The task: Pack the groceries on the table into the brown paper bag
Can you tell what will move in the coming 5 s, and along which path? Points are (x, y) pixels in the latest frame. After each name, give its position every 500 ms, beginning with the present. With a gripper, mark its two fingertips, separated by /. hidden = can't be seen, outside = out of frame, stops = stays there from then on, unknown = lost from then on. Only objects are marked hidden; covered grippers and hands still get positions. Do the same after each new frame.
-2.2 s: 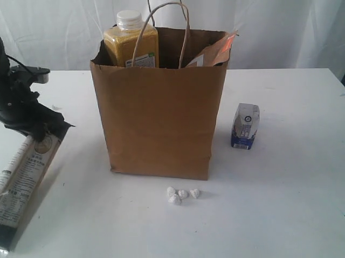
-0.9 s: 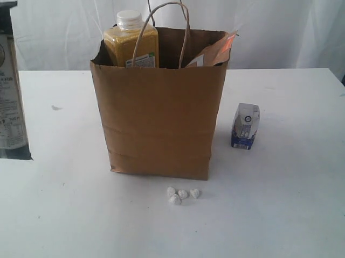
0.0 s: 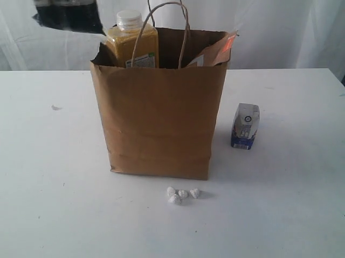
long spaghetti packet: (68, 14) (109, 2) (175, 1) hidden hidden (194, 7) (169, 10) (168, 17) (174, 24) (178, 36) (182, 47)

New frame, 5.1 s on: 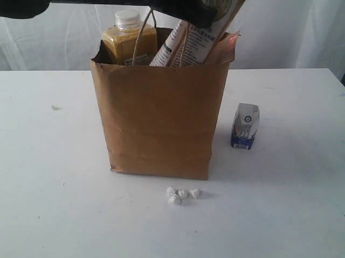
long spaghetti packet: (183, 49) (168, 58) (165, 66) (164, 69) (152, 85) (159, 112) stops
robot's left gripper: outside outside (184, 15)/(188, 17) (182, 12)/(186, 14) (183, 16)/(187, 17) (178, 20)/(197, 30) outside outside outside outside outside

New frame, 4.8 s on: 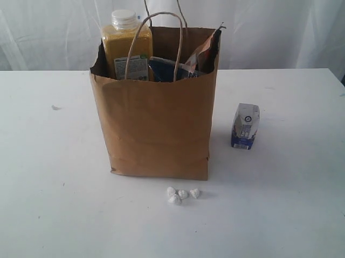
robot's right gripper: outside outside outside outside outside outside outside outside outside outside (278, 66)/(278, 66)

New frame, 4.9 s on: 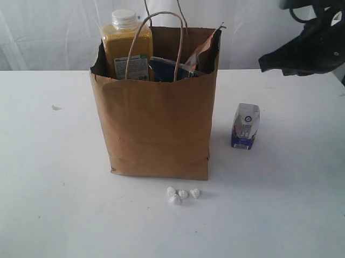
small blue and white carton: (245, 126) (245, 126) (250, 128) (256, 129) (231, 94) (199, 51) (167, 8) (182, 25) (185, 35) (183, 40) (179, 44)
robot's right gripper: (283, 68)/(284, 68) (254, 86)/(281, 80) (236, 116)/(266, 111) (241, 121)/(265, 117) (279, 65)/(311, 60) outside outside outside (176, 6)/(201, 6) (175, 14)/(199, 14) (169, 18)/(192, 20)

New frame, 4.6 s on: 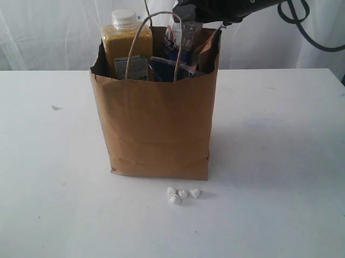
small blue and white carton: (182, 40) (178, 45) (176, 51) (175, 57) stops
robot's right gripper: (173, 14)/(197, 14) (168, 21)/(192, 23) (168, 21)/(192, 24) (172, 32)/(198, 31) (172, 26)/(200, 27) outside (336, 9)/outside (313, 111)/(334, 102) (245, 161)/(245, 161) (208, 196)/(208, 196) (196, 201)/(210, 190)

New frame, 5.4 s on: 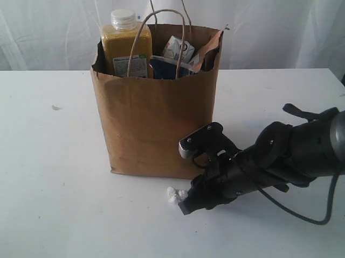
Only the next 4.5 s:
robot's right gripper: (191, 197)/(205, 187) (192, 196)/(202, 188) (187, 198)/(190, 196) (166, 192)/(170, 190) outside outside (159, 15)/(174, 11) (262, 15)/(262, 15) (249, 192)/(249, 191) (210, 210)/(229, 203)

